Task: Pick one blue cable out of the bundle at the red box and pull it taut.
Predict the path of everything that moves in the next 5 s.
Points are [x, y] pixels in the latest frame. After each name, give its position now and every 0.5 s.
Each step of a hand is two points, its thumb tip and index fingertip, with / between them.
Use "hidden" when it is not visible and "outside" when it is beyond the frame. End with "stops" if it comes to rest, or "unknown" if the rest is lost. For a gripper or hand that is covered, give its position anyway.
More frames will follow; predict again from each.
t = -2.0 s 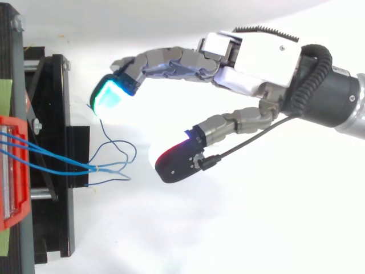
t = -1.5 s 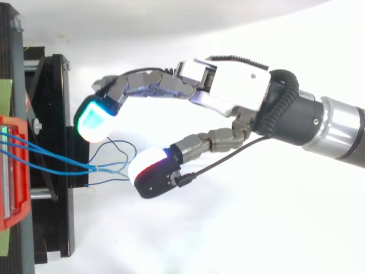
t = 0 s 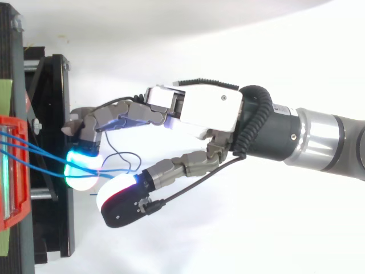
blue cable: [80, 168] [86, 172] [86, 172] [91, 181] [94, 171] [97, 160] [99, 158] stops
blue cable: [91, 165] [95, 167] [95, 168] [103, 178] [108, 170] [113, 163] [114, 161] stops
blue cable: [87, 167] [93, 170] [92, 170] [103, 183] [107, 177] [112, 171] [113, 170] stops
robot hand: [103, 208]/[81, 184] [97, 196]/[84, 188] [96, 195]/[84, 190] [112, 208]/[100, 203] [125, 207]/[110, 195] [138, 205]/[120, 186] [141, 205]/[122, 183] [142, 205]/[123, 182] [139, 202]/[123, 182] [132, 194]/[123, 182] [134, 197]/[122, 183]

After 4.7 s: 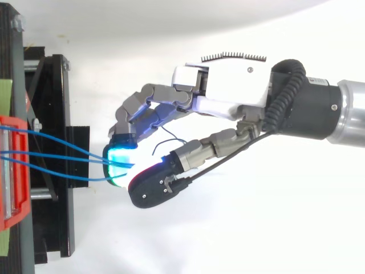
blue cable: [101, 158] [100, 157] [100, 158] [100, 158] [100, 160] [98, 161] [97, 163] stops
blue cable: [116, 159] [115, 161] [115, 160] [116, 161] [116, 163] [115, 164] [115, 164] [114, 165] [113, 166] [112, 167] [110, 169]
blue cable: [116, 168] [113, 170] [115, 170] [115, 171] [115, 173] [114, 175] [113, 177] [111, 178] [100, 180] [90, 181] [81, 182]
robot hand: [129, 190]/[123, 182] [136, 202]/[121, 183] [139, 207]/[121, 184] [129, 196]/[121, 185] [128, 197]/[121, 186] [126, 197]/[120, 188] [124, 197]/[118, 189] [123, 199]/[117, 191] [128, 207]/[117, 191] [133, 214]/[118, 192] [136, 219]/[118, 192]

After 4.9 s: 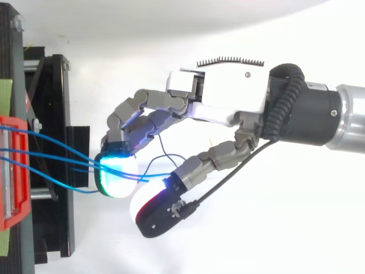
blue cable: [111, 168] [108, 170] [106, 172] [104, 177] [107, 176] stops
robot hand: [137, 220]/[118, 192] [132, 214]/[117, 193] [128, 208]/[116, 193] [127, 209]/[115, 193] [133, 216]/[115, 193] [132, 216]/[115, 194] [128, 214]/[112, 194] [125, 212]/[110, 194] [121, 210]/[108, 195] [123, 213]/[108, 195] [121, 210]/[109, 195]

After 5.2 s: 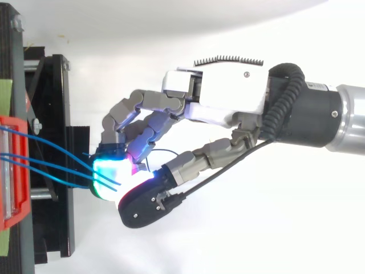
blue cable: [107, 175] [107, 175] [106, 175] [106, 178] [106, 177] [105, 180] [105, 179] [105, 179] [102, 182] [100, 186] [101, 183]
robot hand: [120, 210]/[109, 195] [121, 211]/[108, 195] [121, 211]/[108, 194] [125, 215]/[108, 195] [121, 211]/[109, 195] [130, 221]/[109, 196] [123, 213]/[108, 195] [119, 209]/[108, 195] [127, 218]/[107, 196] [135, 228]/[107, 197] [121, 211]/[105, 196]

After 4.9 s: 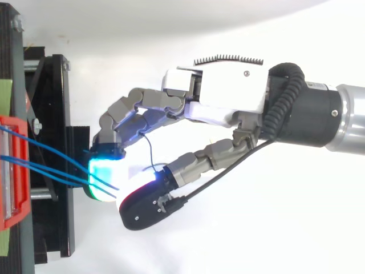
blue cable: [90, 173] [90, 173] [90, 175] [92, 177] [93, 177] [93, 175] [92, 174] [92, 174] [92, 171] [94, 165] [97, 167]
blue cable: [102, 183] [100, 182] [99, 182] [99, 184] [99, 186] [99, 186] [99, 186] [99, 186] [99, 183] [102, 174] [64, 175]
robot hand: [121, 212]/[105, 196] [119, 210]/[104, 196] [116, 206]/[103, 195] [111, 191]/[99, 193] [109, 180]/[98, 192] [116, 199]/[103, 196] [117, 208]/[105, 198] [116, 208]/[105, 199] [117, 205]/[107, 195] [121, 198]/[110, 184] [129, 203]/[118, 186]

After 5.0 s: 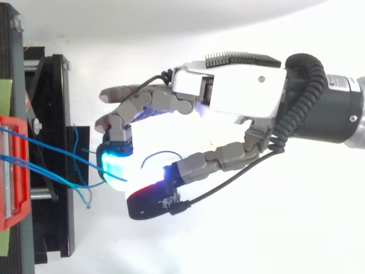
blue cable: [97, 167] [99, 172] [102, 176] [105, 179] [106, 176] [107, 175] [108, 174] [108, 172] [113, 158] [114, 137] [113, 134]
robot hand: [129, 203]/[118, 186] [129, 210]/[118, 196] [128, 212]/[119, 203] [133, 216]/[124, 211] [133, 211]/[127, 213] [135, 218]/[128, 214] [138, 224]/[130, 215] [137, 226]/[130, 214] [152, 207]/[149, 193] [155, 182]/[155, 169] [155, 181]/[155, 167]

